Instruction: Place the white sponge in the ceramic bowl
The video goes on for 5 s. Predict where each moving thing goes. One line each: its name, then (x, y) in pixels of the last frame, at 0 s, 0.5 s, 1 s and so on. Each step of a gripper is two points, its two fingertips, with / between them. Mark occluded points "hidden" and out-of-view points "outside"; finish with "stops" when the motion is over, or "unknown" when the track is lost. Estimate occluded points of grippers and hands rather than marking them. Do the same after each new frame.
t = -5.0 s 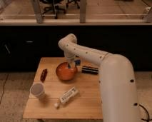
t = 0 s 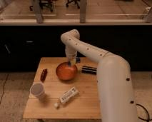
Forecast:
blue sponge: (74, 62) (73, 62) (73, 62) (72, 62) (72, 62) (71, 63) (71, 63) (70, 63) (70, 63) stops
robot's right gripper: (71, 65)/(70, 63) (71, 65)/(70, 63) (71, 66)/(69, 63) (70, 65)/(69, 64) (70, 65)/(68, 64) (69, 65)/(67, 64) (68, 66)/(66, 64) (68, 67)/(66, 63) (68, 67)/(65, 63) (67, 67)/(64, 63) (67, 67)/(64, 64)

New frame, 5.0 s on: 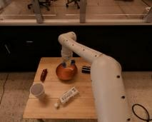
blue sponge: (69, 63) (68, 63) (68, 63) (67, 63) (67, 63) (66, 63) (66, 64) (65, 64) (65, 64) stops
robot's right gripper: (67, 67)/(64, 64) (66, 67)/(63, 64) (66, 68)/(62, 63) (65, 67)/(62, 64) (65, 68)/(61, 63) (64, 67)/(61, 64) (63, 67)/(60, 64) (62, 67)/(60, 64) (62, 67)/(60, 64) stops

